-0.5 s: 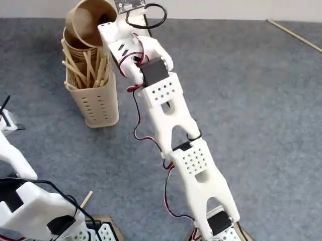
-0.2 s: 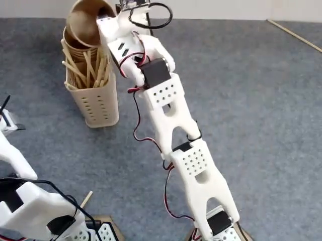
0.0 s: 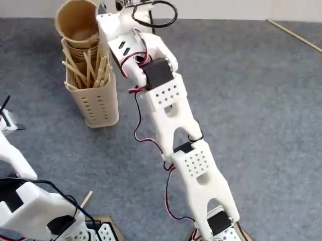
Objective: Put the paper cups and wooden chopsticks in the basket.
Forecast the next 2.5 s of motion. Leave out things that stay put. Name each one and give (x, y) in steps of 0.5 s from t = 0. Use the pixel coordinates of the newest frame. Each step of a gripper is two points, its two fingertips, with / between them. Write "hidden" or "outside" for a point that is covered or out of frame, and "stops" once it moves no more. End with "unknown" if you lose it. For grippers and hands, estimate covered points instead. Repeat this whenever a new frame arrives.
brown paper cup: (79, 24) (84, 33) stops
left gripper: outside outside outside (53, 155)/(42, 159) (72, 168)/(65, 169) (75, 175)/(68, 175)
right gripper: (101, 4)/(117, 2) (123, 2)/(143, 0) (180, 80)/(194, 80) (237, 159)/(245, 160) (229, 172)/(236, 172) (228, 173)/(235, 173)

